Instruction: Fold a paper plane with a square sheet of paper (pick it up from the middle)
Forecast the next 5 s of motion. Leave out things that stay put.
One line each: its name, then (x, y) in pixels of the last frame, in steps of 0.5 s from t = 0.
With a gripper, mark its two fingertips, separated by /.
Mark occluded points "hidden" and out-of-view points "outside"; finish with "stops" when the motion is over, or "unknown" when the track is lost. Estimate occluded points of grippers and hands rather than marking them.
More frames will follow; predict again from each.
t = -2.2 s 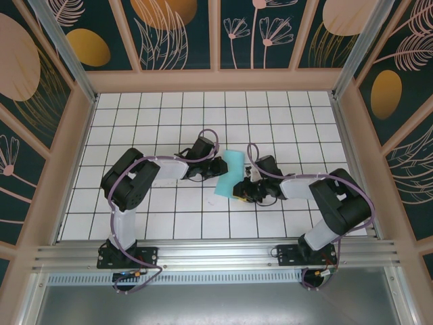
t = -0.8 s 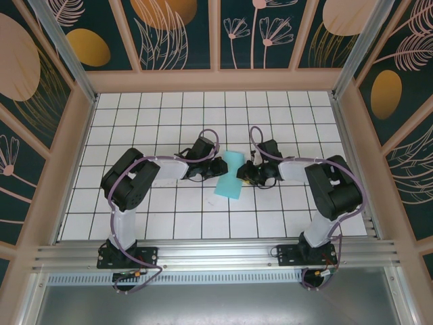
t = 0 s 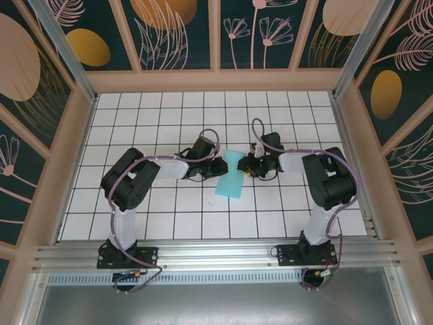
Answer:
robot's right gripper: (237, 169)/(241, 171) (236, 160)/(240, 162) (238, 162)/(242, 164) (239, 156)/(242, 159) (239, 153)/(242, 156) (238, 154)/(242, 156) (238, 147)/(242, 150) (239, 151)/(243, 154) (240, 152)/(243, 154) (240, 153)/(244, 156) (236, 171)/(240, 174)

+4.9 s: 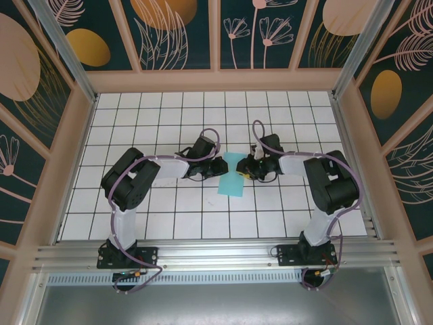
light blue folded paper: (233, 174) (233, 174) (233, 174) (232, 174) (232, 174) (230, 174) (226, 173) stops
robot's left gripper: (225, 171)/(227, 170) (225, 171)/(227, 170) (225, 171)/(227, 170) (220, 165)/(226, 163) (206, 158)/(214, 155) (203, 157)/(211, 154) (200, 159)/(208, 156) (202, 162)/(210, 158) (208, 170)/(215, 165) stops
robot's right gripper: (236, 170)/(240, 173) (242, 159)/(245, 162) (239, 155)/(243, 158) (244, 151)/(249, 154) (241, 168)/(248, 171) (237, 167)/(244, 171) (230, 164)/(237, 167) (232, 165)/(239, 168) (230, 168)/(237, 170) stops

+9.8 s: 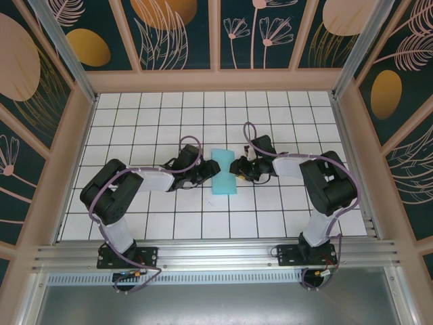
light blue folded paper: (224, 172) (224, 172) (224, 172) (224, 171) (224, 171) (224, 171) (224, 171) (224, 171) (223, 172) (217, 177) (212, 184)
robot's left gripper: (211, 174)/(218, 169) (214, 174)/(220, 170) (212, 173)/(220, 169) (215, 172)/(220, 169) (217, 171)/(220, 169) (219, 170)/(222, 168) (221, 169)/(223, 167) (221, 169)/(224, 166) (221, 168)/(224, 166) (198, 160)/(208, 153) (190, 173)/(191, 172)
robot's right gripper: (230, 172)/(236, 175) (230, 172)/(236, 175) (230, 172)/(236, 175) (230, 172)/(236, 175) (234, 160)/(242, 163) (227, 178)/(237, 176) (216, 194)/(226, 185) (218, 187)/(225, 182) (221, 183)/(222, 183) (212, 186)/(213, 185) (200, 190)/(201, 190)

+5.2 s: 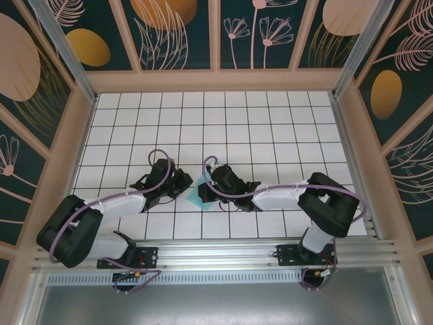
robot's left gripper: (191, 181)/(191, 180) (196, 190)/(196, 190) (195, 194)/(195, 194) stops
robot's right gripper: (199, 190)/(200, 190) (200, 191)/(200, 191) (200, 191)/(200, 191) (205, 192)/(205, 192) (212, 191)/(213, 190) (211, 193)/(211, 193) (210, 191)/(211, 191) (212, 192)/(212, 191) stops

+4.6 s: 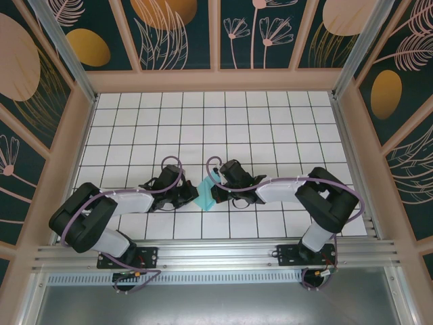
robot's left gripper: (197, 195)/(197, 195) (197, 195)/(197, 195) (197, 195)/(197, 195) (197, 195)/(197, 195) (197, 195)/(197, 195) (197, 195)/(197, 195) (195, 189)/(198, 188) (206, 183)/(207, 181) stops
robot's right gripper: (213, 193)/(214, 192) (215, 192)/(215, 192) (214, 194)/(214, 194) (214, 194)/(214, 194) (215, 193)/(215, 192) (215, 193)/(215, 193) (215, 193)/(215, 193) (215, 193)/(215, 193) (215, 193)/(215, 193) (215, 193)/(215, 192) (211, 184)/(216, 184)

